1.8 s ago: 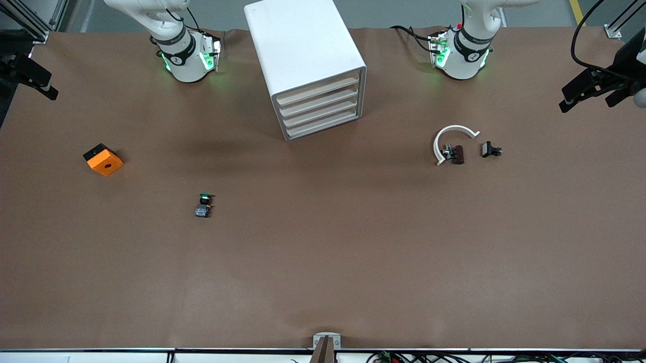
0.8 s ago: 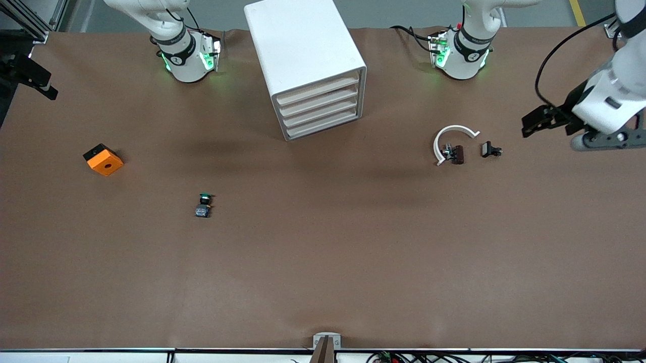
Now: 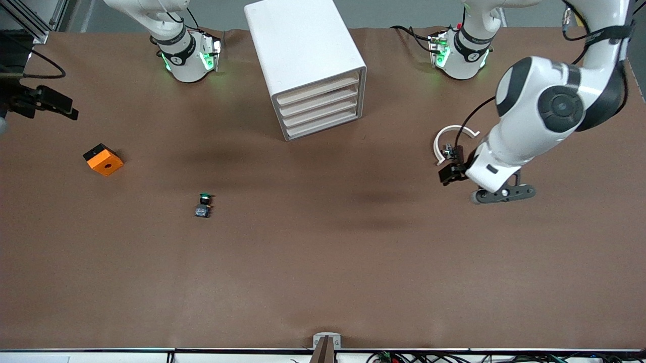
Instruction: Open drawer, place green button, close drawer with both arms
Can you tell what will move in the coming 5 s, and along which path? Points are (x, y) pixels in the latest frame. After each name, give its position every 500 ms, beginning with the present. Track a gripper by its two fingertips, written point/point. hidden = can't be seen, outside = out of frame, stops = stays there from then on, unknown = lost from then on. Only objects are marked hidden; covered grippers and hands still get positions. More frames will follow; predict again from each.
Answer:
robot's left gripper: (445, 183)/(477, 179) (399, 185)/(426, 173) (367, 184)/(384, 162) (340, 175)/(351, 150) (336, 159)/(341, 134) (325, 147)/(328, 121) (322, 141)/(321, 119) (326, 129)/(325, 115) (326, 121)/(325, 111) (326, 116)/(325, 108) (326, 114)/(326, 111)
robot's right gripper: (37, 115)/(77, 117) (53, 140)/(90, 142) (86, 157)/(119, 162) (126, 178)/(155, 183) (156, 193)/(182, 198) (179, 204)/(204, 209) (188, 209)/(213, 213) (194, 210)/(214, 213) stops

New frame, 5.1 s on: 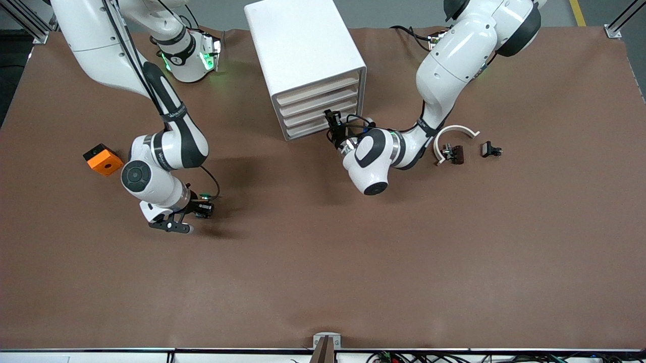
green button: (204, 205) (195, 198) (188, 186) (196, 173) (250, 151) (293, 132) (321, 133) (337, 132) (346, 130) (352, 128) (353, 128)
white drawer: (317, 101) (320, 109) (326, 124) stops
robot's left gripper: (326, 114)/(326, 111) (332, 128)/(331, 125) (340, 145)/(339, 142) (341, 159)/(339, 143) (357, 190)/(356, 162) (386, 203)/(387, 168) (446, 216)/(450, 180) (490, 206)/(512, 179) (523, 189)/(556, 169) (513, 174)/(548, 157) (434, 175)/(469, 168)
robot's right gripper: (198, 211)/(209, 213) (188, 203)/(200, 206) (182, 190)/(194, 194) (184, 177)/(196, 183) (240, 152)/(250, 161) (282, 130)/(290, 142) (312, 130)/(316, 142) (329, 130)/(332, 141) (337, 127)/(339, 137) (343, 126)/(345, 136) (344, 124)/(348, 138)

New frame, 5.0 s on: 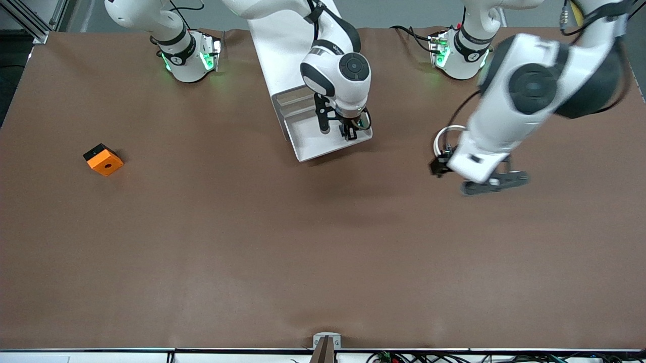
white drawer: (327, 125) (327, 125) (327, 125) (327, 125) (327, 124) (324, 117) (319, 106) (317, 102) stops
robot's left gripper: (437, 175)/(472, 168) (395, 182)/(425, 177) (361, 179)/(388, 174) (345, 171)/(370, 165) (336, 162)/(360, 155) (322, 150)/(345, 141) (311, 135)/(334, 126) (307, 128)/(329, 118) (304, 134)/(327, 124) (340, 173)/(363, 160) (404, 192)/(432, 176)
robot's right gripper: (344, 124)/(347, 137) (338, 117)/(347, 141) (312, 121)/(335, 137) (297, 140)/(326, 142) (270, 168)/(299, 160) (232, 195)/(262, 183) (176, 216)/(208, 203) (133, 216)/(168, 207) (76, 190)/(115, 185) (44, 165)/(86, 163) (21, 154)/(65, 154)

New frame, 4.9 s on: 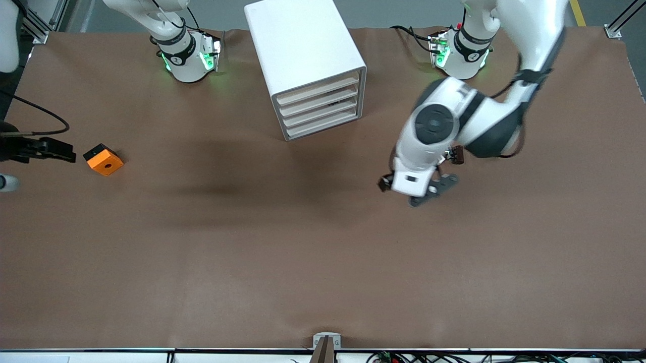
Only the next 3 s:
robot's left gripper: (391, 188)/(418, 172) (460, 205)/(490, 190) (511, 199)/(548, 188) (553, 156)/(593, 146) (548, 118)/(589, 111) (542, 110)/(584, 107) (544, 109)/(587, 106)
robot's right gripper: (29, 158)/(72, 157) outside/(44, 142) outside/(46, 125) outside/(47, 117) (3, 99)/(48, 99) stops

